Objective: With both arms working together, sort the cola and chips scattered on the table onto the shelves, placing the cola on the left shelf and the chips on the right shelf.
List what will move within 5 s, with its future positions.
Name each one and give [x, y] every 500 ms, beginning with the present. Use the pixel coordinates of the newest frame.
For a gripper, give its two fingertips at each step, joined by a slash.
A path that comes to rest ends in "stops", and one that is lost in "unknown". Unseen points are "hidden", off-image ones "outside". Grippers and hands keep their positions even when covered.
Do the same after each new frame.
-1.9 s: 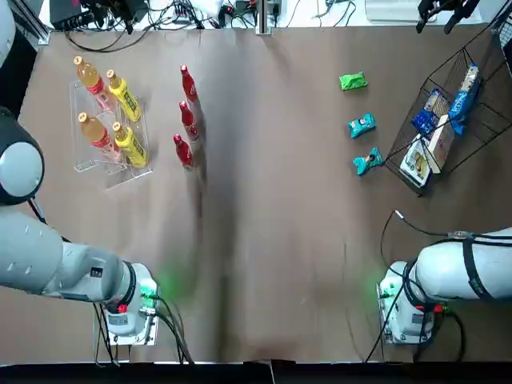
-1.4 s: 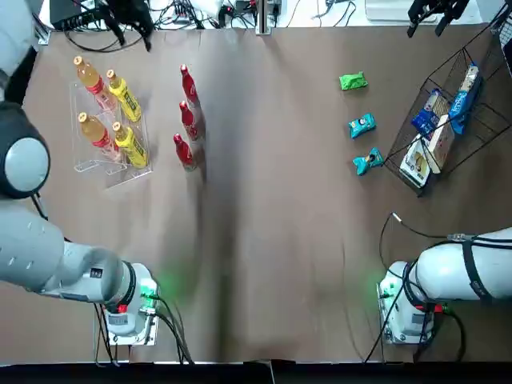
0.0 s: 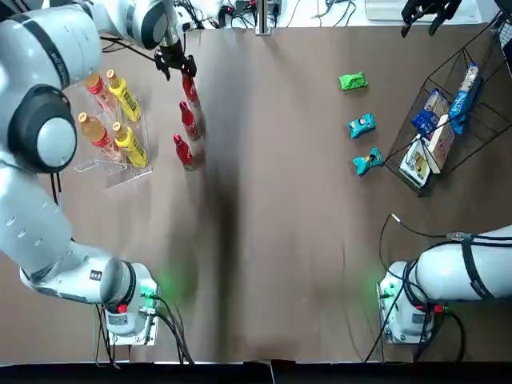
red cola bottle: [190, 85] [190, 85] [190, 85] [190, 85] [190, 85] [169, 82] [125, 84] [83, 93] [69, 103] [68, 116] [72, 129]
left gripper: [168, 79]/[192, 80] [174, 76]/[192, 77] [179, 73]/[193, 74] [181, 73]/[191, 73] [181, 73]/[190, 72] [159, 63]/[169, 62] [112, 58]/[123, 57] [64, 64]/[75, 62] [49, 77]/[61, 75] [48, 92]/[59, 90] [54, 101]/[68, 104]
right gripper: [403, 37]/[431, 35] [402, 36]/[429, 35] [400, 36]/[427, 34] [399, 34]/[427, 32] [400, 33]/[427, 31] [401, 36]/[428, 34] [400, 36]/[427, 35] [388, 37]/[414, 40] [365, 40]/[385, 53] [353, 49]/[367, 67] [350, 63]/[363, 80]

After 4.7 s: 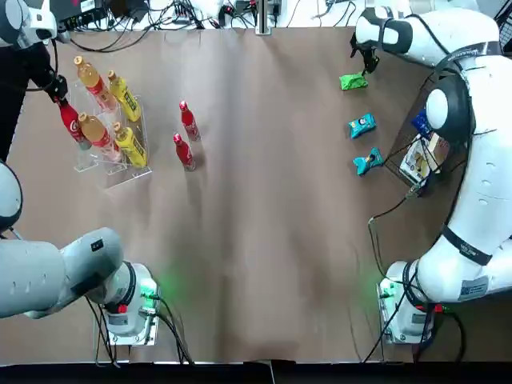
red cola bottle: [74, 124] [70, 134] stops
red cola bottle: [189, 122] [189, 122] [189, 122] [189, 122] [189, 122] [189, 122] [188, 121] [181, 114] [175, 108] [157, 101] [118, 93]
green chip bag: [353, 81] [353, 81] [352, 84] [359, 79] [383, 51] [431, 33] [492, 13] [497, 24] [502, 34] [505, 42] [505, 42]
left gripper: [55, 102]/[65, 99] [53, 100]/[72, 108] [53, 63]/[80, 75] [126, 80]/[152, 83] [164, 93]/[189, 93] [177, 102]/[199, 102] [178, 106]/[193, 107] [172, 101]/[185, 101] [166, 96]/[178, 95] [148, 88]/[159, 87] [105, 77]/[117, 76]
right gripper: [352, 57]/[364, 75] [349, 69]/[362, 85] [350, 80]/[358, 89] [359, 76]/[363, 81] [382, 45]/[387, 49] [432, 23]/[438, 26] [492, 3]/[498, 6] [496, 11]/[503, 14] [500, 19]/[507, 22] [490, 29]/[498, 33] [449, 45]/[460, 49]

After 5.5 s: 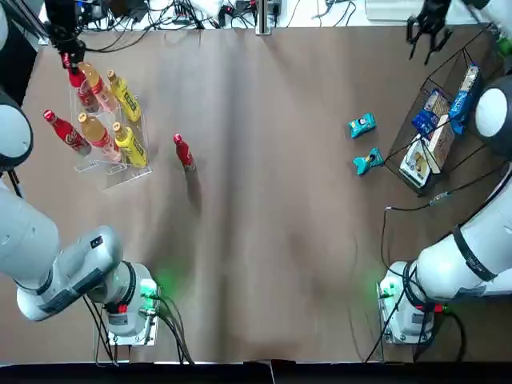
red cola bottle: [82, 86] [63, 97] [66, 110] stops
red cola bottle: [185, 153] [185, 153] [185, 153] [185, 153] [185, 153] [185, 153] [185, 153] [185, 153] [185, 152] [185, 151] [177, 135]
teal chip bag: [362, 126] [362, 126] [362, 126] [362, 126] [362, 124] [364, 118] [399, 73] [454, 46] [498, 33] [504, 52] [494, 70]
left gripper: [66, 66]/[78, 66] [46, 80]/[56, 78] [48, 97]/[59, 96] [52, 83]/[71, 92] [94, 88]/[116, 99] [152, 103]/[176, 111] [163, 124]/[187, 132] [168, 137]/[188, 141] [171, 146]/[187, 146] [174, 146]/[185, 146] [167, 130]/[177, 129]
right gripper: [410, 59]/[426, 65] [376, 92]/[392, 100] [355, 115]/[370, 122] [353, 122]/[366, 129] [354, 123]/[364, 128] [360, 117]/[365, 121] [395, 69]/[401, 71] [450, 39]/[455, 42] [494, 25]/[499, 27] [500, 44]/[505, 45] [492, 50]/[501, 50]

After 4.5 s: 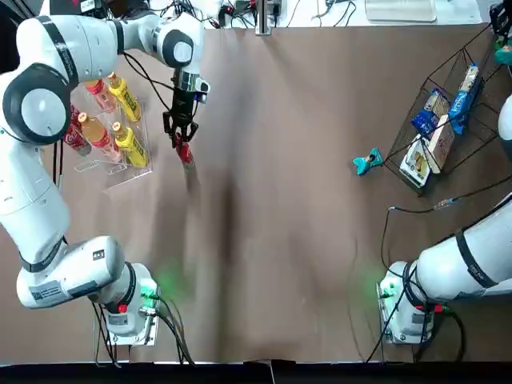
red cola bottle: [185, 151] [175, 132] [149, 98] [107, 84] [78, 80] [69, 82] [60, 83] [67, 93] [69, 93] [71, 90] [68, 87]
teal chip bag: [504, 53] [494, 70] [494, 70] [494, 70] hidden hidden [494, 70] [494, 70] [494, 70] hidden [494, 70]
teal chip bag: [368, 162] [368, 162] [368, 162] [368, 162] [368, 162] [367, 162] [366, 163] [366, 161] [376, 135] [410, 84] [469, 61]
left gripper: [174, 146]/[185, 146] [165, 127]/[176, 126] [137, 92]/[147, 89] [90, 77]/[101, 75] [60, 74]/[71, 72] [51, 76]/[61, 73] [41, 78]/[52, 75] [45, 84]/[54, 80] [49, 83]/[62, 78] [56, 69]/[82, 65] [74, 46]/[101, 51]
right gripper: [500, 45]/[506, 46] [491, 50]/[501, 50] [472, 54]/[493, 51] [417, 78]/[436, 79] [383, 127]/[397, 132] [373, 143]/[386, 147] [364, 159]/[374, 162] [365, 157]/[370, 160] [375, 129]/[380, 130] [407, 75]/[413, 76] [469, 51]/[474, 52]

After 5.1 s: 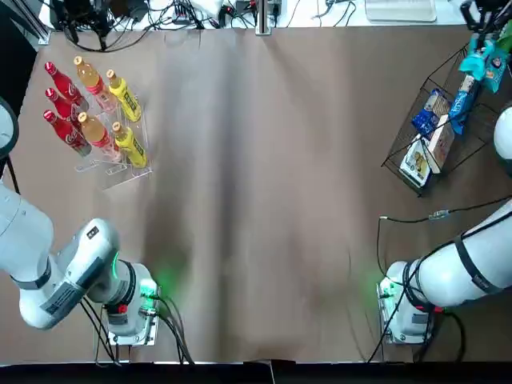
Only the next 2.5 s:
teal chip bag: [477, 58] [481, 79] [484, 98] [484, 102] stops
left gripper: [76, 43]/[104, 50] [92, 38]/[120, 45] [105, 33]/[132, 40] [97, 25]/[124, 30] stops
right gripper: [477, 48]/[482, 49] [486, 60]/[492, 61] [493, 70]/[501, 72] [478, 65]/[492, 68] [428, 39]/[441, 43] [396, 28]/[409, 33]

